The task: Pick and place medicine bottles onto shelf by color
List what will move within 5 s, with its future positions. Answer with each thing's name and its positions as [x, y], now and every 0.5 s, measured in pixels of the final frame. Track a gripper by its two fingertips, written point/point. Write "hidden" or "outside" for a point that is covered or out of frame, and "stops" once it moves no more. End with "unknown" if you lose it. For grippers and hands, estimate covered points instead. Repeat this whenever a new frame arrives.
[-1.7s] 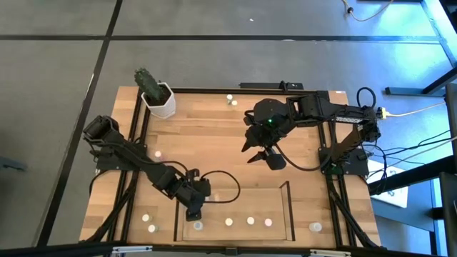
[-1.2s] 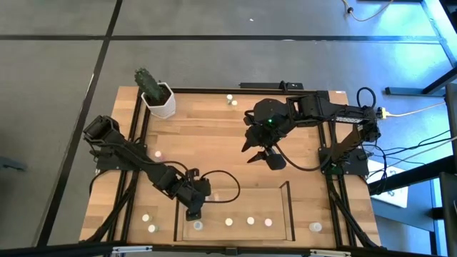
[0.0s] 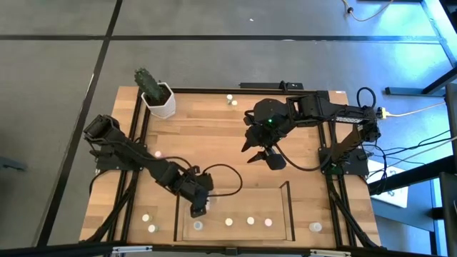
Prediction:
robot's left gripper: [207, 190]/[208, 201] [216, 189]/[217, 200] [211, 187]/[215, 197] [206, 185]/[213, 192] [204, 186]/[212, 192] [205, 185]/[216, 192] [207, 171]/[216, 179] [197, 155]/[205, 165] [190, 163]/[198, 173] [189, 164]/[196, 176] [186, 163]/[194, 174]
robot's right gripper: [248, 163]/[242, 152] [248, 163]/[242, 152] [248, 163]/[242, 152] [248, 163]/[242, 152] [248, 163]/[242, 152] [247, 162]/[242, 152] [247, 162]/[242, 152] [247, 162]/[242, 152] [243, 162]/[238, 151] [234, 170]/[230, 158] [216, 198]/[212, 187]

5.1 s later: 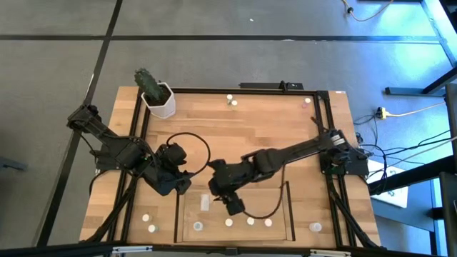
robot's right gripper: [214, 200]/[210, 189] [210, 204]/[206, 194] [204, 216]/[199, 207] [202, 209]/[197, 200] [202, 203]/[198, 194] [202, 195]/[199, 186] [201, 190]/[199, 181] [209, 201]/[206, 192] [210, 191]/[207, 182] [205, 191]/[204, 182] [203, 201]/[200, 192]

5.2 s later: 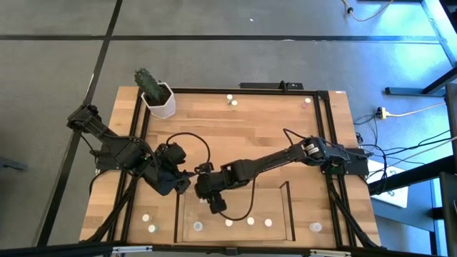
robot's right gripper: [202, 196]/[199, 186] [202, 191]/[200, 182] [202, 186]/[199, 177] [202, 192]/[199, 182] [202, 192]/[199, 183] [201, 188]/[199, 179] [205, 176]/[204, 167] [205, 177]/[203, 167] [206, 191]/[208, 182] [206, 191]/[214, 187] [204, 193]/[212, 188]

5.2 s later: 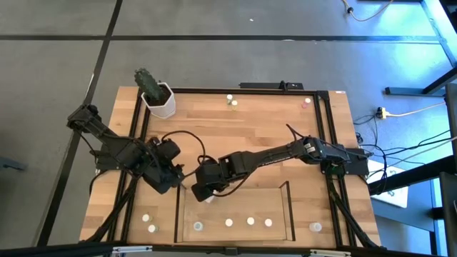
robot's right gripper: [204, 193]/[212, 189] [210, 191]/[219, 188] [207, 188]/[216, 186] [213, 178]/[223, 179] [211, 177]/[220, 181] [211, 180]/[219, 186] [210, 184]/[218, 190] [209, 184]/[218, 191] [209, 183]/[222, 194] stops

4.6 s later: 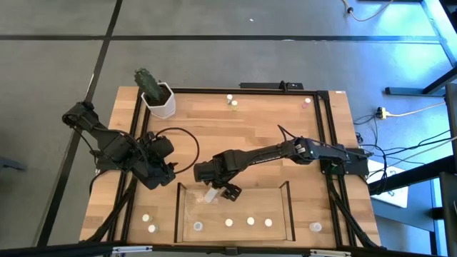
translucent white medicine bottle: [211, 195] [211, 195] [211, 195] [211, 195] [211, 195] [211, 194] [211, 193] [211, 187] [214, 176] hidden hidden
robot's right gripper: [208, 185]/[221, 195] [209, 185]/[222, 195] [209, 186]/[222, 196] [209, 186]/[222, 195] [211, 187]/[219, 193] [212, 187]/[218, 191] [210, 185]/[217, 189] [209, 182]/[216, 185] [211, 167]/[218, 170] [218, 164]/[226, 165] [218, 157]/[226, 155]

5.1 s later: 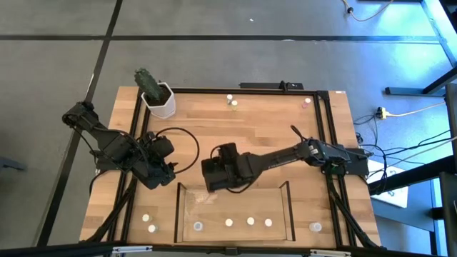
translucent white medicine bottle: hidden [217, 161] hidden hidden hidden hidden [198, 200] [198, 202] stops
robot's left gripper: [170, 150]/[177, 163] [170, 150]/[177, 163] [170, 150]/[177, 163] [170, 150]/[177, 163] [163, 151]/[167, 166] [157, 153]/[158, 169] [157, 155]/[158, 171] [157, 155]/[158, 171] [158, 163]/[156, 179] stops
robot's right gripper: [217, 156]/[225, 155] [214, 158]/[222, 155] [211, 158]/[218, 154] [206, 162]/[213, 157] [204, 167]/[211, 162] [196, 191]/[202, 184] [192, 203]/[197, 195] stops

